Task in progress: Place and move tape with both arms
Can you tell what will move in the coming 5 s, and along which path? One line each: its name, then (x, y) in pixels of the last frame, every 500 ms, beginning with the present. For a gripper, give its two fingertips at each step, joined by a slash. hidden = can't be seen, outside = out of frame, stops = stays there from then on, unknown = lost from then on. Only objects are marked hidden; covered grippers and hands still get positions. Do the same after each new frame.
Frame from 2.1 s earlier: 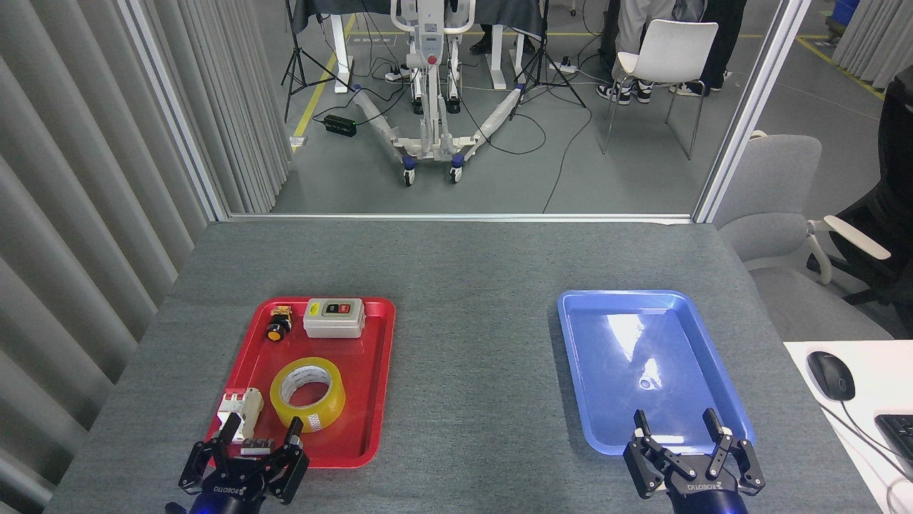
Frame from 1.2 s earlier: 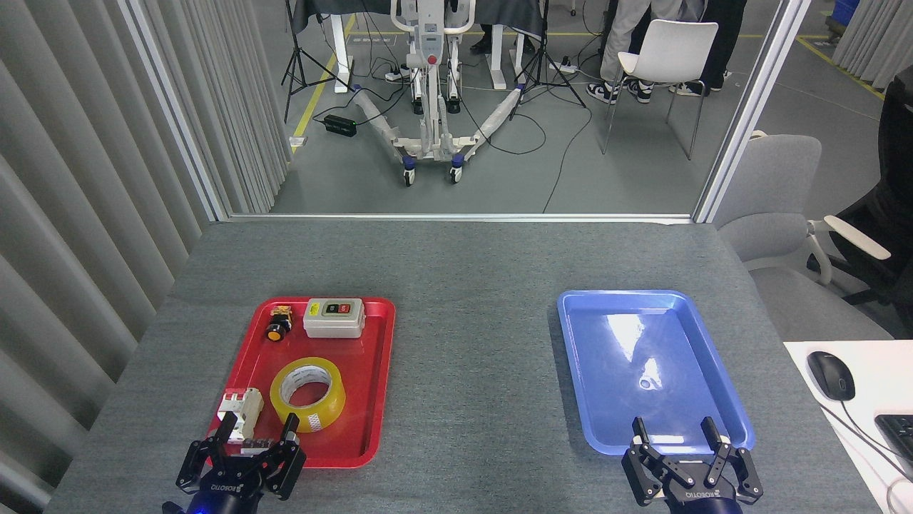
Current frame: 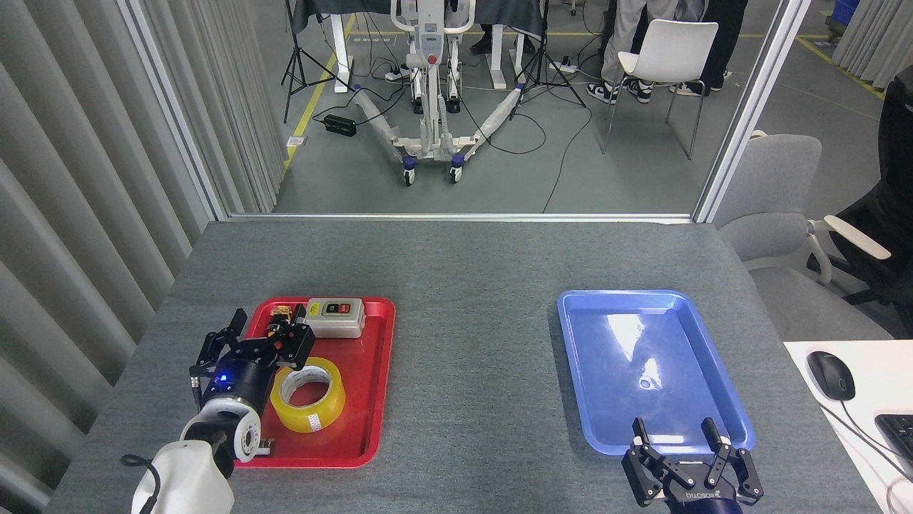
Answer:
robot's left gripper: (243, 308)/(297, 303) (246, 338)/(299, 333) (238, 357)/(292, 352) (272, 363)/(325, 360) (271, 368)/(324, 367) (256, 370)/(308, 373) (261, 372)/(312, 378) (256, 372)/(306, 378) (262, 378)/(308, 387) (269, 374)/(308, 382) (278, 371)/(307, 378)

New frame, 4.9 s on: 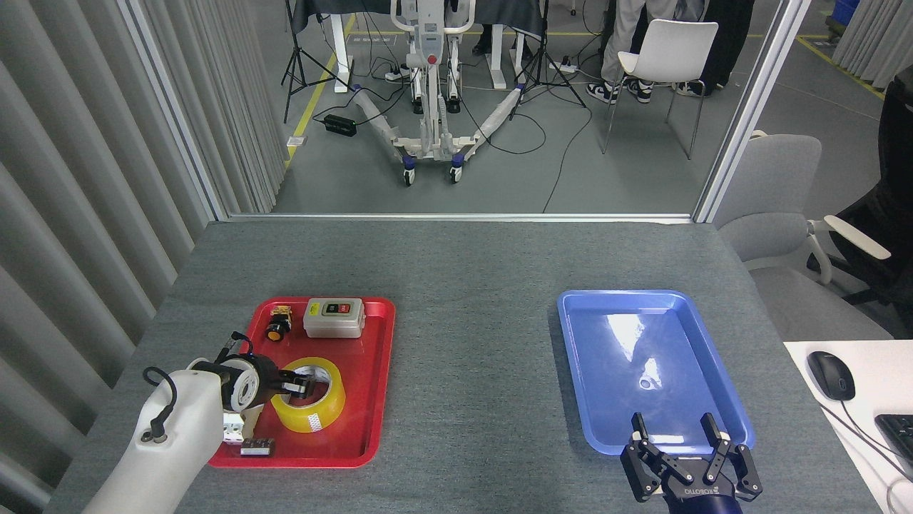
yellow tape roll: (308, 394) (308, 394) (317, 394) (316, 394) (315, 382) (317, 353) (339, 358) (362, 374) (385, 416) (412, 458) (423, 462)
robot's left gripper: (277, 371)/(308, 378) (282, 374)/(305, 380) (292, 377)/(304, 380) (293, 377)/(301, 379) (291, 363)/(296, 364) (291, 336)/(296, 336) (314, 360)/(318, 359) (349, 363)/(351, 360) (377, 428)/(378, 427) (413, 449)/(414, 449) (418, 451)/(419, 451)
robot's right gripper: (702, 415)/(637, 415) (702, 416)/(638, 417) (703, 418)/(638, 419) (704, 419)/(640, 420) (707, 420)/(642, 420) (716, 415)/(650, 414) (708, 386)/(645, 390) (708, 372)/(670, 385) (605, 424)/(588, 458) (503, 473)/outside (457, 467)/outside

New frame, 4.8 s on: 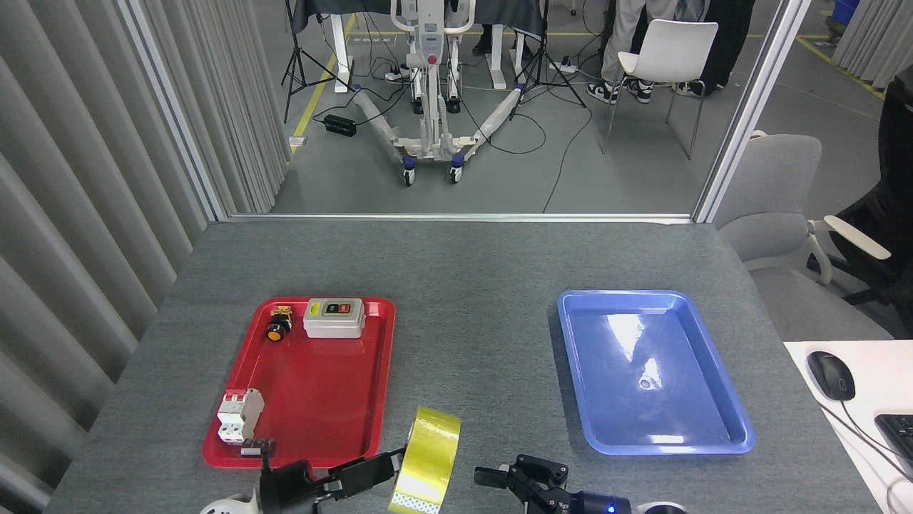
yellow tape roll: (425, 463) (421, 462) (417, 461) (414, 458) (410, 454) (407, 458) (414, 450) (481, 396) (575, 339) (634, 317) (657, 328)
robot's left gripper: (421, 451)/(422, 451) (415, 450)/(417, 450) (412, 449)/(414, 449) (408, 446)/(410, 446) (403, 444)/(406, 443) (383, 439)/(390, 437) (373, 431)/(380, 429) (310, 399)/(325, 389) (278, 362)/(321, 369) (287, 373)/(349, 364) (324, 385)/(384, 386)
robot's right gripper: (473, 478)/outside (439, 464)/outside (414, 476)/outside (408, 483)/(399, 513) (399, 478)/(393, 496) (394, 487)/(390, 500) (390, 485)/(386, 495) (459, 426)/(455, 434) (566, 344)/(562, 350) (627, 337)/(624, 342) (633, 340)/(628, 343)

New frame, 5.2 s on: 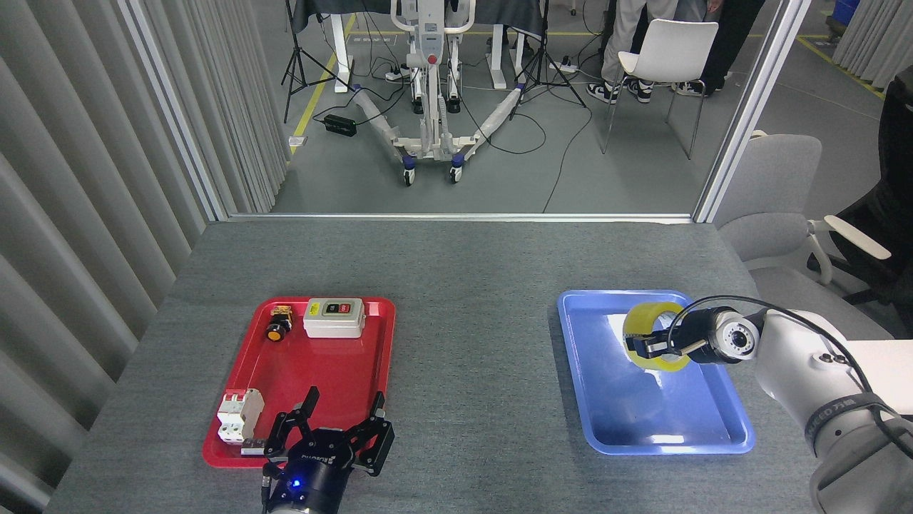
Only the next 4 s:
yellow tape roll: (659, 337) (662, 350) (656, 357) (637, 381) stops
robot's left gripper: (317, 386)/(377, 390) (271, 388)/(331, 386) (265, 388)/(325, 386) (261, 389)/(321, 388) (259, 390)/(319, 390) (259, 392)/(319, 391) (245, 393)/(306, 391) stops
robot's right gripper: (636, 342)/(631, 344) (636, 348)/(628, 349) (640, 353)/(615, 352) (639, 354)/(613, 353) (636, 333)/(602, 334) (690, 295)/(641, 297) (729, 353)/(670, 356) (757, 402)/(694, 404) (767, 414)/(702, 415)

